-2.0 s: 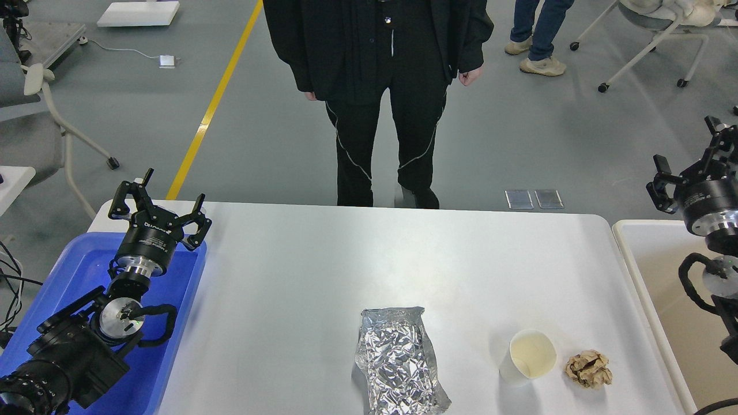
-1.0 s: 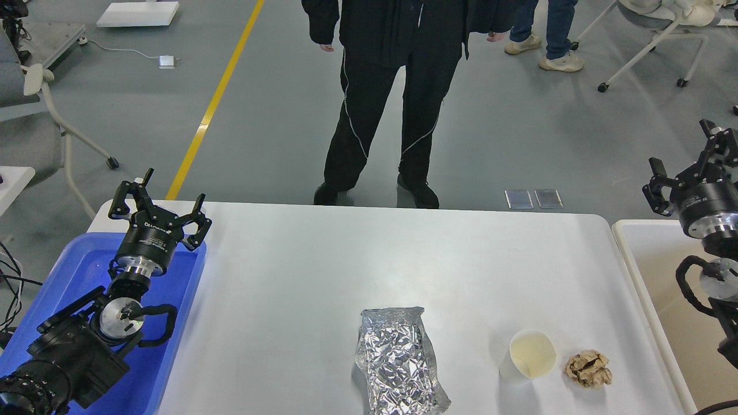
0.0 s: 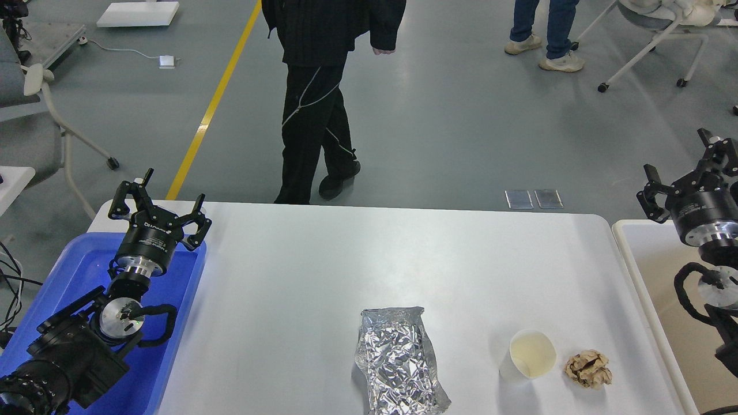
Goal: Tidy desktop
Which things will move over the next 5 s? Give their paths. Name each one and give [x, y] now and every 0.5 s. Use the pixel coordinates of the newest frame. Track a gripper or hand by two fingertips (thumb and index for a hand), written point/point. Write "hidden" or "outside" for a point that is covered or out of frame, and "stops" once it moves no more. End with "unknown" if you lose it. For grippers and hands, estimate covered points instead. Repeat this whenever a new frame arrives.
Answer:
hand on the right: [376, 53]/[383, 54] [307, 43]/[316, 49] [251, 32]/[261, 43] outside outside outside outside outside outside outside outside
robot's right gripper: [715, 130]/[662, 162] [696, 121]/[654, 159] [622, 122]/[632, 156] [566, 198]/[599, 196] [542, 288]/[570, 264] [531, 319]/[557, 296] [515, 329]/[541, 306] [519, 343]/[543, 321] [527, 342]/[542, 329] [529, 341]/[532, 338] [525, 340]/[525, 340]

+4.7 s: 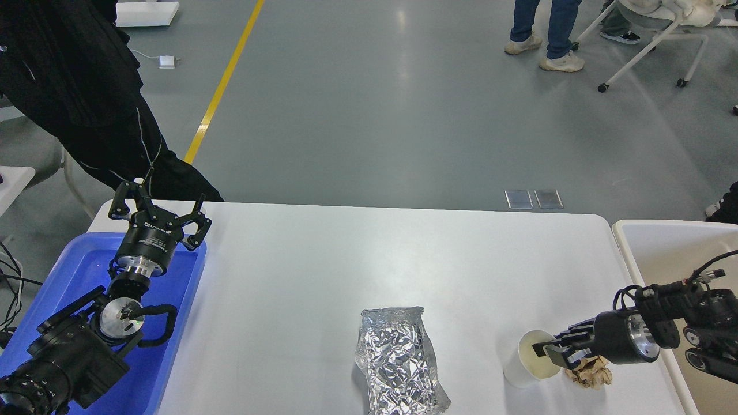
white paper cup: [534, 359] [532, 342] [522, 286] [548, 204] [604, 117] [677, 90] [730, 120] hidden hidden [733, 315] hidden
robot's right gripper: [528, 341]/[528, 341] [525, 334]/[525, 334] [519, 274]/[519, 274] [527, 173]/[527, 173] [592, 87]/[592, 87] [718, 68]/[718, 68] outside outside outside outside outside

